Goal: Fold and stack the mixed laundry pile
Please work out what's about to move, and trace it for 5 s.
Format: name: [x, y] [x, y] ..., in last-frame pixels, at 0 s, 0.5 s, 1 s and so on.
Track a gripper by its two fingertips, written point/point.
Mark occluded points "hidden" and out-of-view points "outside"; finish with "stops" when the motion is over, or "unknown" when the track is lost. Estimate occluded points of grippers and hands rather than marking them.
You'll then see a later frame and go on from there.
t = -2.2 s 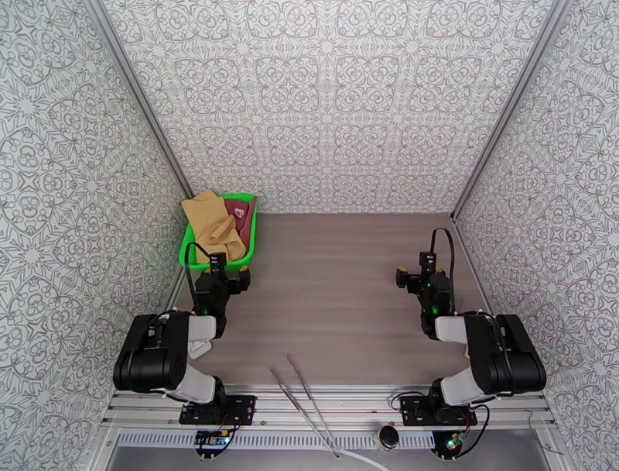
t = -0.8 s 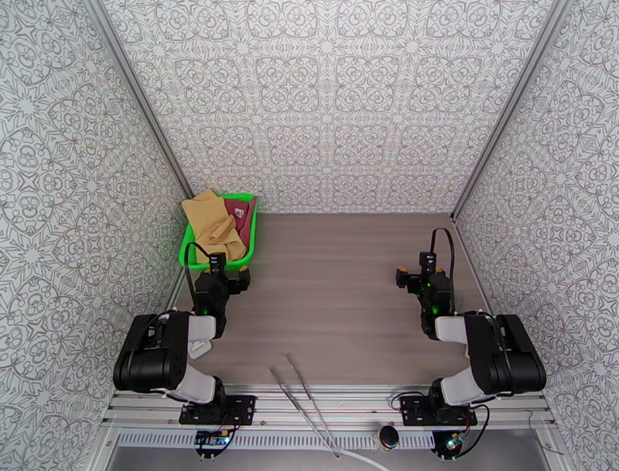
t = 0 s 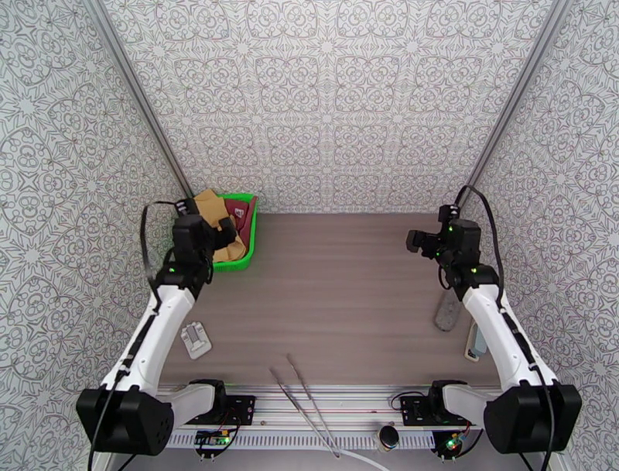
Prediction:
maroon printed shirt: [232, 227] [232, 227] [232, 227] [232, 227] [232, 227] [232, 228] [232, 229] [226, 235] [221, 240] stops
left gripper: [190, 228]/[231, 218] [185, 245]/[217, 231] [185, 255]/[210, 239] [190, 253]/[212, 239] [195, 251]/[214, 239] [198, 251]/[217, 242] [205, 250]/[210, 248] [200, 228]/[204, 226] [195, 212]/[201, 209] [196, 219]/[209, 214] [196, 226]/[217, 218]
right gripper: [410, 238]/[449, 241] [398, 252]/[433, 255] [391, 260]/[424, 263] [392, 259]/[425, 262] stops

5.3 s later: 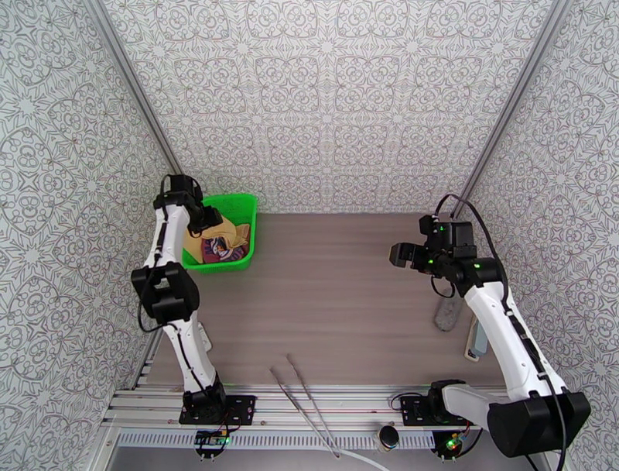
mustard yellow cloth: [211, 235] [214, 235] [216, 235] [216, 235] [216, 235] [216, 234] [215, 226] [231, 211] [265, 209] [287, 219] [296, 221]
left gripper: [196, 231]/[221, 221] [205, 251]/[230, 235] [208, 253]/[233, 234] [209, 249]/[233, 230] [211, 247]/[235, 231] [215, 242]/[234, 229] [222, 211]/[225, 208] [236, 169]/[238, 166] [267, 158]/[269, 154] [275, 154]/[277, 151] [280, 153]/[281, 149]
right gripper: [391, 254]/[425, 259] [390, 256]/[424, 261] [390, 257]/[424, 262] [390, 257]/[424, 262] [390, 257]/[424, 262] [390, 257]/[424, 262] [390, 258]/[424, 262] [390, 258]/[424, 263] [369, 261]/[401, 265] [315, 271]/[343, 269] [286, 272]/[311, 270]

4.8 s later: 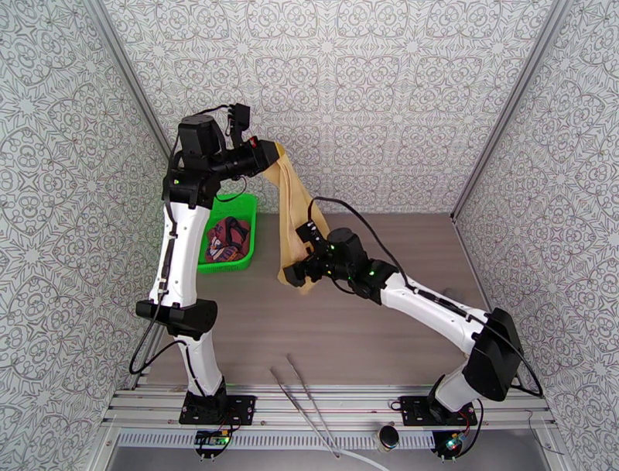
mustard yellow cloth: [300, 225] [291, 218] [286, 226] [289, 237] [288, 238] [290, 242] [296, 247] [327, 248] [358, 248] [383, 249] [417, 247]
left gripper: [280, 152]/[281, 148] [278, 155]/[280, 152] [274, 162]/[277, 159] [274, 171]/[278, 170] [272, 174]/[276, 172] [270, 178]/[274, 176] [270, 185]/[274, 183] [302, 195]/[305, 193] [337, 198]/[340, 196] [362, 198]/[365, 196] [391, 204]/[393, 201]
right gripper: [283, 276]/[309, 272] [280, 271]/[308, 267] [261, 262]/[301, 255] [259, 247]/[307, 245] [283, 240]/[327, 242] [302, 242]/[333, 242] [314, 248]/[326, 246] [357, 243]/[362, 241] [398, 240]/[403, 239] [425, 239]/[430, 238] [447, 230]/[452, 230]

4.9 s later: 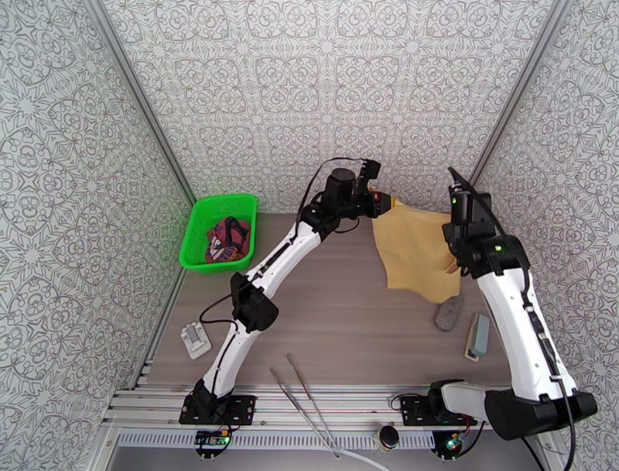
mustard yellow cloth: [418, 247] [413, 245] [373, 295] [333, 285] [326, 283] [326, 283] [327, 283] [326, 283] [340, 286] [346, 287] [345, 287]
left gripper: [393, 204]/[395, 201] [386, 205]/[388, 203] [331, 245]/[333, 242] [298, 249]/[301, 247] [295, 262]/[302, 259] [299, 278]/[311, 274] [298, 291]/[311, 287] [274, 298]/[278, 296] [301, 306]/[310, 302] [327, 317]/[337, 311] [335, 323]/[341, 318]
right gripper: [450, 224]/[455, 223] [436, 257]/[441, 257] [364, 303]/[367, 305] [331, 314]/[335, 318] [335, 305]/[340, 309] [348, 291]/[353, 295] [359, 280]/[364, 283] [361, 280]/[365, 282] [375, 283]/[379, 286] [381, 286]/[385, 289] [380, 287]/[384, 290]

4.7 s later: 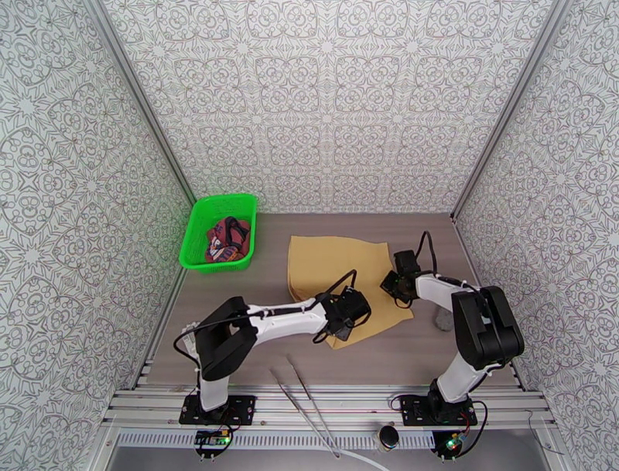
mustard yellow cloth: [346, 287] [344, 287] [331, 283] [320, 287] [316, 288] [312, 288] [309, 289] [308, 290] [305, 288] [307, 286] [310, 280]
left gripper: [334, 323]/[342, 315] [336, 323]/[339, 320] [302, 325]/[306, 322] [278, 321]/[281, 318] [267, 320]/[270, 317] [255, 320]/[259, 316] [246, 319]/[250, 316] [246, 319]/[250, 316] [244, 318]/[248, 315] [250, 304]/[254, 301] [267, 270]/[271, 268]
right gripper: [381, 287]/[385, 290] [380, 287]/[384, 290] [371, 290]/[375, 293] [363, 287]/[372, 294] [354, 306]/[367, 311] [345, 324]/[361, 328] [338, 341]/[355, 342] [339, 343]/[347, 343] [342, 337]/[346, 338] [343, 324]/[347, 326] [349, 297]/[352, 299]

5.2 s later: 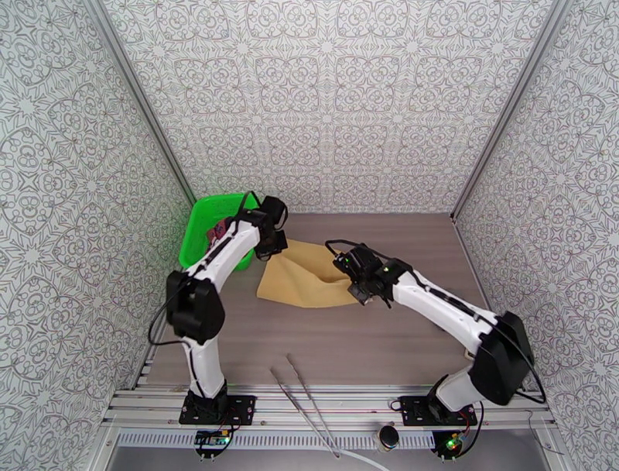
mustard yellow cloth: [311, 277] [314, 272] [315, 271] [317, 270] [317, 270] [317, 270] [317, 270] [320, 270] [344, 273] [368, 271] [360, 270]
left gripper: [276, 254]/[280, 252] [280, 244]/[284, 242] [283, 245]/[287, 243] [273, 243]/[295, 236] [270, 251]/[296, 244] [270, 268]/[300, 264] [270, 269]/[300, 265] [265, 277]/[290, 273] [270, 290]/[294, 287] [298, 288]/[320, 285] [300, 287]/[321, 283]
right gripper: [352, 283]/[356, 285] [354, 266]/[358, 268] [355, 266]/[359, 268] [351, 259]/[368, 264] [356, 267]/[381, 270] [356, 277]/[387, 280] [355, 282]/[381, 286] [366, 280]/[370, 281] [386, 275]/[391, 275] [399, 261]/[404, 260] [390, 259]/[395, 258]

